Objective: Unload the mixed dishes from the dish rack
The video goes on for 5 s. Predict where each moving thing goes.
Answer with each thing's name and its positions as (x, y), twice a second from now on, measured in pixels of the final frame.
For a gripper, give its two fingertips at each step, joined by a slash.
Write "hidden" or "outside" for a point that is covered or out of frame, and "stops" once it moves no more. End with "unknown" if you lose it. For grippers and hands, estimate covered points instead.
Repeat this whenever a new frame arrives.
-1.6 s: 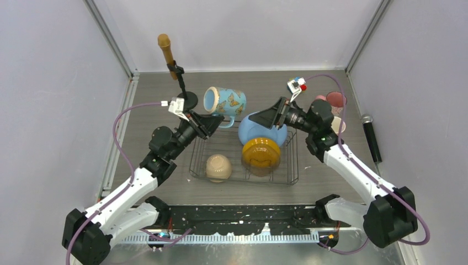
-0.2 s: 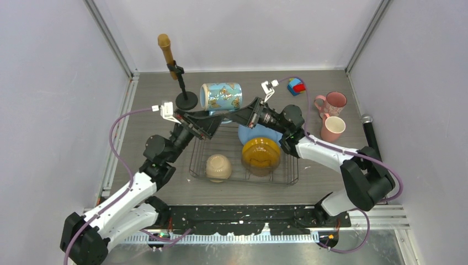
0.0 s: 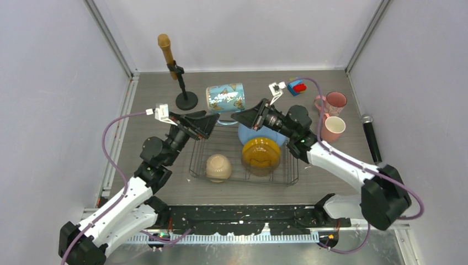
blue butterfly mug: (225, 99) (274, 105) (315, 112) (316, 122) (308, 128) (307, 127) (306, 125) (306, 124) (306, 124) (306, 124) hidden
robot's left gripper: (204, 111)/(217, 112) (190, 122)/(208, 119) (190, 124)/(209, 121) (188, 126)/(207, 123) (185, 127)/(205, 123) (187, 128)/(207, 125) (187, 130)/(206, 126) (186, 129)/(206, 126) (201, 132)/(220, 134) (214, 143)/(231, 150) (215, 152)/(231, 158)
robot's right gripper: (233, 114)/(235, 114) (278, 116)/(283, 116) (316, 121)/(323, 122) (318, 130)/(323, 132) (307, 135)/(312, 136) (305, 129)/(310, 130) (302, 130)/(316, 134) (304, 126)/(326, 134) (303, 118)/(325, 124) (277, 125)/(294, 123) (259, 142)/(275, 135)

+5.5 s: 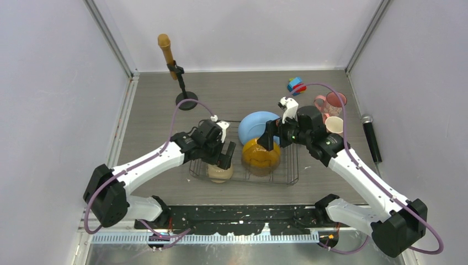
beige bowl: (219, 168) (226, 168) (232, 167) (230, 166) (229, 164) (230, 163) (230, 162) (231, 160) (222, 160) stops
robot's left gripper: (211, 158)/(230, 166) (214, 160)/(234, 169) (222, 161)/(242, 169) (220, 160)/(238, 167) (213, 161)/(224, 165) (211, 159)/(232, 167) (220, 155)/(239, 165) (219, 153)/(239, 162) (202, 155)/(223, 162) (204, 153)/(225, 159) (209, 150)/(229, 157)
robot's right gripper: (258, 141)/(274, 134) (260, 139)/(277, 131) (262, 138)/(280, 131) (263, 137)/(282, 130) (262, 138)/(280, 130) (253, 144)/(269, 134) (254, 143)/(271, 133) (255, 142)/(273, 133) (254, 144)/(271, 135) (245, 144)/(261, 135) (257, 142)/(277, 135)

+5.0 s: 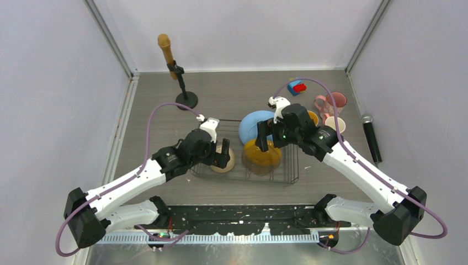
light blue plate: (263, 130) (263, 130) (263, 130) (263, 132) (263, 134) (261, 131) (258, 128) (253, 123) (249, 114) stops
robot's left gripper: (209, 150)/(229, 157) (210, 151)/(230, 158) (208, 152)/(228, 159) (206, 153)/(226, 160) (206, 155)/(226, 161) (206, 155)/(227, 161) (206, 155)/(227, 161) (207, 154)/(227, 161) (204, 151)/(224, 157) (198, 152)/(219, 157) (196, 152)/(217, 157)
robot's right gripper: (257, 143)/(276, 135) (262, 118)/(279, 107) (262, 124)/(270, 113) (260, 130)/(264, 122) (260, 130)/(261, 127) (257, 125)/(258, 122) (253, 125)/(254, 121) (251, 127)/(251, 124) (255, 129)/(256, 125) (261, 85)/(284, 84) (253, 104)/(272, 102)

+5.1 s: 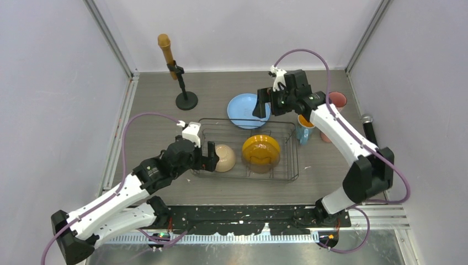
clear glass plate: (261, 159) (261, 159) (261, 159) (260, 159) (260, 159) (260, 159) (262, 158) (263, 155) (264, 151) (264, 146) (262, 136)
robot's right gripper: (253, 114)/(271, 110) (253, 148)/(266, 137) (253, 150)/(267, 138) (253, 161)/(264, 148) (253, 162)/(262, 151) (255, 162)/(260, 155) (256, 161)/(257, 159) (256, 160)/(257, 157) (258, 155)/(259, 152) (260, 151)/(261, 148) (260, 143)/(260, 139)

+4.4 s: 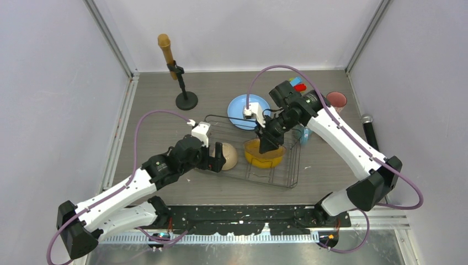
clear glass plate: (265, 147) (262, 137) (257, 128) (248, 126) (240, 125) (239, 123) (239, 114) (244, 96) (249, 101) (248, 110) (249, 113)
robot's left gripper: (205, 153)/(225, 159) (205, 153)/(225, 159) (201, 149)/(222, 151) (199, 128)/(220, 122) (209, 126)/(222, 119) (216, 125)/(221, 122) (218, 117)/(219, 117) (227, 91)/(227, 91) (234, 96)/(235, 96) (232, 103)/(234, 103) (232, 108)/(235, 108)
robot's right gripper: (260, 152)/(260, 149) (261, 146)/(261, 142) (256, 135)/(257, 131) (246, 136)/(246, 132) (239, 138)/(238, 134) (235, 136)/(234, 132) (238, 150)/(236, 127) (253, 148)/(268, 125) (259, 139)/(281, 122) (260, 136)/(283, 122) (268, 120)/(292, 115)

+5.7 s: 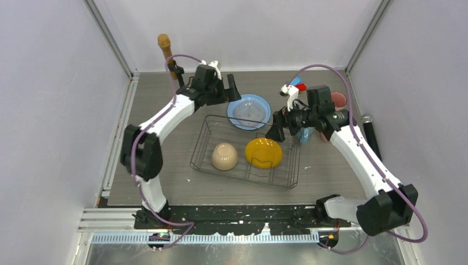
yellow patterned plate: (263, 154) (263, 154) (263, 154) (263, 155) (263, 155) (261, 151) (258, 144) hidden hidden (240, 124) (235, 125)
robot's left gripper: (222, 101)/(240, 97) (210, 130)/(228, 129) (205, 132)/(223, 132) (204, 134)/(222, 133) (203, 134)/(221, 133) (202, 134)/(221, 133) (202, 134)/(220, 132) (196, 132)/(215, 130) (194, 132)/(211, 125) (208, 122)/(222, 113) (216, 120)/(223, 115)
robot's right gripper: (266, 136)/(278, 125) (264, 145)/(270, 136) (261, 148)/(266, 142) (260, 151)/(262, 148) (260, 151)/(260, 151) (260, 147)/(260, 146) (256, 140)/(256, 139) (251, 135)/(251, 133) (256, 133)/(256, 131) (239, 141)/(239, 139) (236, 140)/(235, 138)

